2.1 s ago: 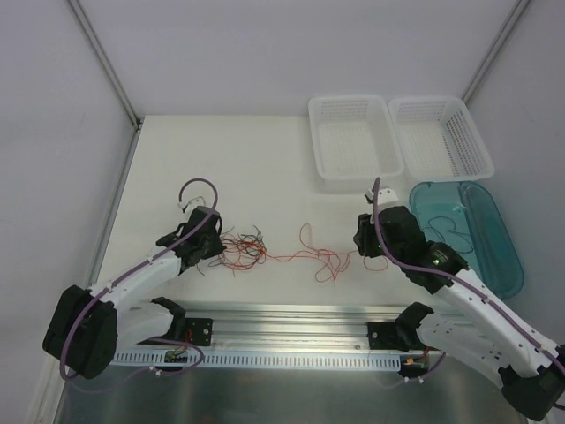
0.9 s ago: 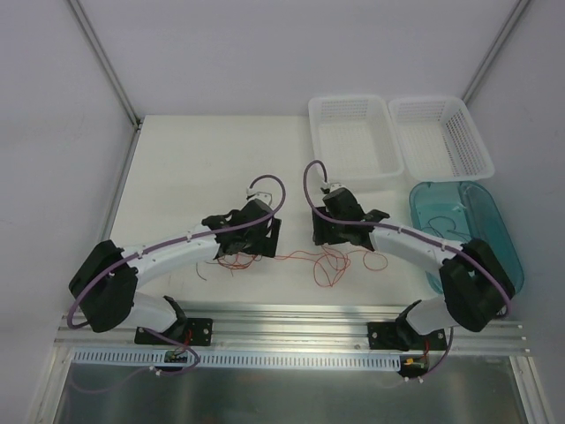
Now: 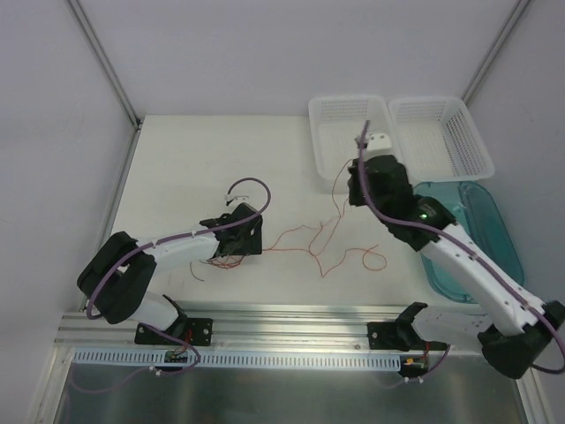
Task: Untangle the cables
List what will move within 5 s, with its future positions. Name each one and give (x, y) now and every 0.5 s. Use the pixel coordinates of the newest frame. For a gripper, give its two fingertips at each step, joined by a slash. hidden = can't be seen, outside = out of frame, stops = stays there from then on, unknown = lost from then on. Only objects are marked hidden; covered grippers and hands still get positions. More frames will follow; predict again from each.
thin red cable: (325, 215) (410, 171) (417, 179) (396, 158) (376, 144) (362, 144) (358, 157) (355, 165) stops
long red cable: (263, 252) (254, 249) (247, 250) stops
thin dark purple cable: (233, 243) (226, 240) (219, 240) stops
thin black cable: (237, 242) (230, 240) (223, 240) stops
thin dark brown cable: (220, 254) (215, 250) (209, 250) stops
robot's left gripper: (231, 248)/(255, 248) (223, 247)/(248, 244) (216, 249)/(241, 245) (215, 228)/(245, 224) (199, 221)/(231, 220) (190, 229)/(223, 230) stops
robot's right gripper: (351, 182)/(351, 182) (443, 127)/(443, 127) (434, 122)/(434, 122) (399, 124)/(399, 124) (397, 52)/(397, 52) (383, 55)/(383, 55) (351, 127)/(372, 122) (358, 151)/(382, 150) (352, 203)/(368, 202) (346, 202)/(358, 202) (353, 204)/(353, 204)

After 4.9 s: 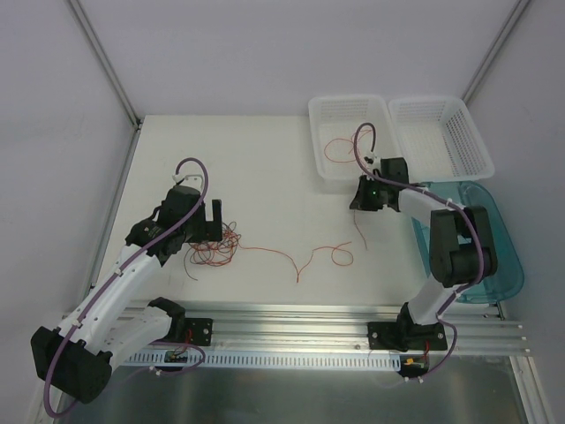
thin red cable: (351, 167) (351, 155) (347, 150) stops
long red cable: (245, 251) (245, 251) (245, 251) (245, 251) (245, 251) (245, 251) (246, 251) (259, 256) (273, 261) (280, 263) (286, 261)
thin dark purple cable: (217, 241) (217, 241) (217, 241) (217, 241) (217, 241) (217, 241) (217, 241) (232, 244) (246, 247) (254, 248) (256, 246)
thin black cable: (222, 241) (222, 241) (222, 241) (222, 241) (222, 241) (221, 241) (221, 241) (239, 245) (258, 249) (267, 250) (273, 246)
thin dark brown cable: (207, 251) (207, 251) (207, 251) (207, 251) (207, 251) (207, 251) (209, 251) (224, 254) (240, 257) (248, 258) (255, 255)
robot's left gripper: (186, 229)/(220, 229) (186, 229)/(220, 229) (187, 229)/(220, 230) (187, 230)/(220, 230) (188, 230)/(221, 230) (172, 229)/(205, 224) (170, 231)/(203, 223) (182, 234)/(213, 227) (215, 247)/(242, 236) (232, 247)/(256, 237) (238, 237)/(239, 236)
robot's right gripper: (351, 206)/(351, 206) (358, 153)/(358, 153) (348, 117)/(352, 117) (339, 129)/(361, 130) (276, 215)/(294, 205) (243, 253)/(256, 241) (232, 251)/(238, 246) (267, 255)/(267, 255) (280, 262)/(280, 262) (282, 263)/(282, 263) (290, 256)/(290, 256)

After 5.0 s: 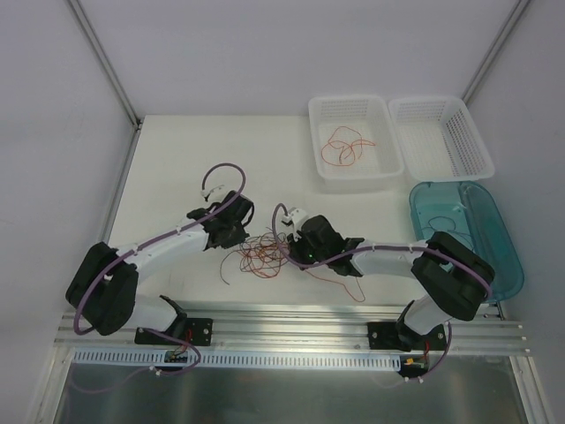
long red cable: (284, 261) (312, 251) (321, 248) stops
thin dark purple cable: (257, 247) (243, 223) (200, 219) (191, 222) (220, 222) (225, 224) (232, 227) (260, 207) (342, 173) (449, 152) (453, 201)
thin black cable: (272, 247) (300, 231) (308, 227) stops
thin dark brown cable: (253, 256) (285, 240) (296, 235) stops
robot's left gripper: (239, 238)/(240, 238) (192, 209)/(193, 208) (162, 196)/(163, 196) (180, 198)/(181, 198) (215, 208)/(216, 208) (221, 209)/(222, 209) (219, 209)/(220, 209) (201, 216)/(219, 217) (193, 224)/(224, 226) stops
robot's right gripper: (289, 257)/(289, 257) (322, 240)/(322, 240) (330, 247)/(339, 246) (291, 236)/(311, 227) (249, 246)/(264, 230) (220, 242)/(233, 225) (220, 231)/(220, 231) (254, 206)/(254, 206) (347, 151)/(347, 151) (463, 160)/(463, 160) (481, 206)/(481, 206)

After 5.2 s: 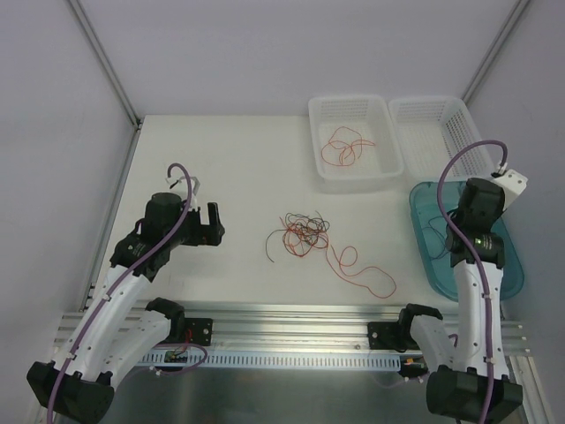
long red cable: (320, 249) (320, 249) (320, 249) (312, 253) (303, 257) (297, 260) (298, 260) (299, 259) (298, 259) (286, 258) (266, 253)
thin dark purple cable: (451, 225) (444, 234) stops
thin black cable: (307, 228) (307, 228) (307, 228) (296, 234) (284, 239) (278, 242) (278, 242) (280, 241) (287, 237) (313, 221) (356, 206)
thin dark brown cable: (296, 235) (296, 235) (296, 235) (285, 241) (274, 248) (266, 253) (267, 253) (269, 253) (267, 253) (252, 252) (228, 251)
robot's left gripper: (192, 226)/(223, 229) (193, 227)/(224, 230) (193, 228)/(224, 230) (194, 229)/(225, 231) (201, 233)/(231, 235) (225, 246)/(254, 244) (249, 254)/(274, 246) (262, 256)/(272, 251) (266, 255)/(266, 255) (235, 253)/(235, 253) (213, 251)/(213, 251)
robot's right gripper: (478, 214)/(478, 214) (444, 222)/(467, 240) (376, 209)/(403, 217) (319, 235)/(339, 235) (286, 241)/(286, 241) (292, 247)/(301, 243) (294, 242)/(313, 233) (279, 231)/(291, 222) (286, 229)/(286, 229) (367, 186)/(367, 186) (396, 199)/(396, 199)

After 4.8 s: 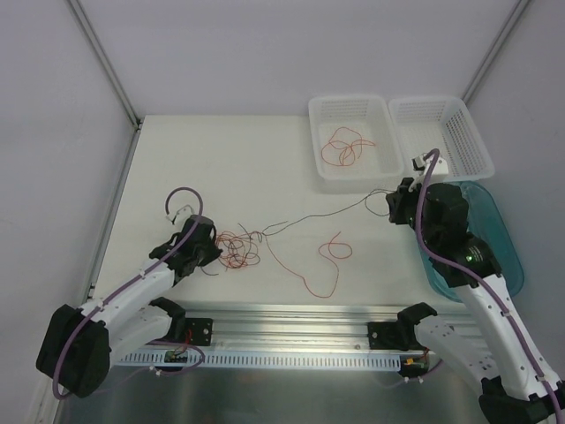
long red cable: (268, 255) (260, 247) (260, 250) (258, 252) (258, 252) (258, 252) (257, 251) (250, 248) (232, 242) stops
thin black cable: (335, 210) (399, 196) (367, 223) (347, 248) (346, 248) (346, 248) (345, 247) (348, 240) (407, 229) (403, 220) (412, 177)
thin dark brown cable: (231, 250) (221, 253) (218, 249) stops
robot's left gripper: (217, 250)/(217, 249) (207, 255)/(208, 255) (202, 246)/(210, 241) (233, 235)/(258, 235) (279, 250)/(302, 250) (296, 258)/(317, 262) (312, 249)/(326, 247) (271, 227)/(272, 226) (206, 230)/(207, 229) (214, 236)/(226, 230) (210, 216)/(239, 210)
robot's right gripper: (390, 195)/(390, 195) (457, 187)/(457, 187) (398, 200)/(398, 200) (360, 223)/(360, 223) (358, 224)/(358, 224) (358, 224)/(358, 224) (355, 227)/(355, 227) (378, 227)/(378, 227) (458, 220)/(458, 220) (428, 200)/(428, 200) (438, 128)/(438, 128)

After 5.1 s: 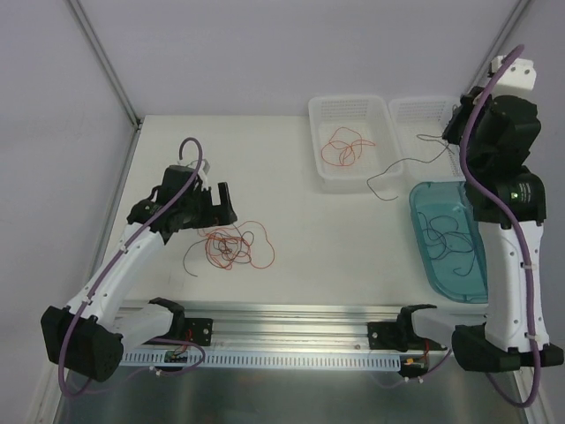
long red cable: (235, 244) (235, 244) (235, 244) (235, 244) (235, 244) (235, 244) (239, 244) (265, 246) (281, 246) (288, 240) (319, 222)
thin black cable: (417, 161) (451, 133) (427, 149) (426, 149) (426, 149) (426, 149) (426, 149) (426, 149) (426, 149) (426, 149) hidden
thin dark brown cable: (221, 247) (221, 247) (221, 247) (221, 247) (221, 247) (221, 247) (226, 247) (260, 243) (278, 240) (294, 212) (318, 175)
robot's left gripper: (206, 220)/(236, 217) (183, 229)/(216, 227) (177, 230)/(210, 227) (173, 228)/(207, 225) (168, 227)/(202, 222) (168, 228)/(201, 223) (168, 228)/(202, 223) (175, 230)/(207, 226) (182, 233)/(214, 229) stops
robot's right gripper: (459, 110)/(459, 110) (485, 80)/(485, 80) (443, 106)/(465, 115) (372, 107)/(397, 112) (267, 204)/(283, 196) (243, 239)/(250, 233) (236, 237)/(236, 237) (270, 221)/(270, 221) (289, 199)/(289, 199) (316, 142)/(316, 142) (330, 80)/(330, 80)

